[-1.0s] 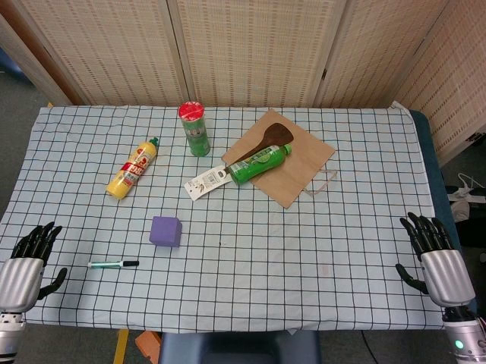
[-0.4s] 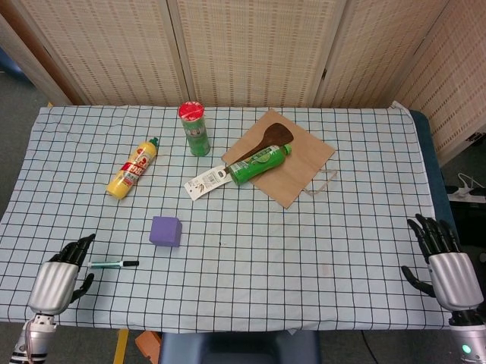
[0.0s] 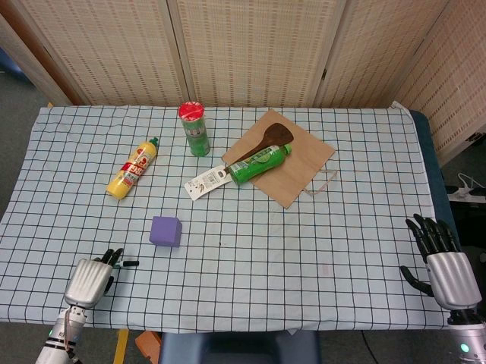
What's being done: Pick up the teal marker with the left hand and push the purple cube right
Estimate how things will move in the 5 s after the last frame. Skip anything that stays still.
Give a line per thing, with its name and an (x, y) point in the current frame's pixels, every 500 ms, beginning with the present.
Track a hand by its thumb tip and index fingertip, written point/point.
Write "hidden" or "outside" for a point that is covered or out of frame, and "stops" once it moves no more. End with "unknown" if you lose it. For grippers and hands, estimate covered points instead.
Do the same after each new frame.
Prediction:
teal marker: (113, 264) (113, 264) (112, 264) (110, 254) (117, 234) (134, 227) (153, 230) (175, 238) (200, 240) (224, 241) (241, 243)
purple cube: (166, 231) (166, 231) (166, 231) (166, 231) (166, 231) (174, 234) (190, 238) (212, 246) (236, 248) (260, 251) (278, 256)
left robot hand: (112, 278)/(121, 249) (113, 271)/(119, 253) (112, 268)/(116, 253) (110, 258)/(114, 243) (116, 239)/(122, 225) (134, 231)/(142, 219) (154, 234)/(162, 223) (177, 242)/(184, 232) (202, 244)/(210, 234) (227, 245)/(235, 236) (246, 248)/(253, 238)
right robot hand: (402, 267)/(407, 220) (399, 268)/(403, 221) (398, 270)/(400, 223) (397, 270)/(398, 224) (399, 269)/(400, 222) (400, 268)/(402, 221) (400, 271)/(401, 224) (400, 278)/(402, 229) (406, 283)/(408, 234) (412, 284)/(416, 234) (415, 283)/(421, 233)

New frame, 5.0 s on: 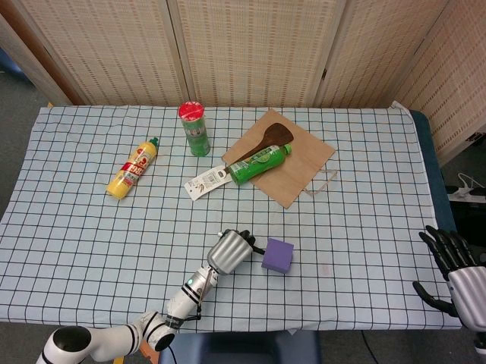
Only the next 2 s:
teal marker: (241, 243) (218, 231) (151, 234) (131, 236) (127, 238)
left robot hand: (246, 248)/(253, 238) (222, 236)/(229, 225) (153, 238)/(159, 226) (132, 242)/(141, 222) (128, 247)/(141, 217)
right robot hand: (415, 283)/(421, 233) (415, 284)/(421, 234) (409, 281)/(414, 231) stops

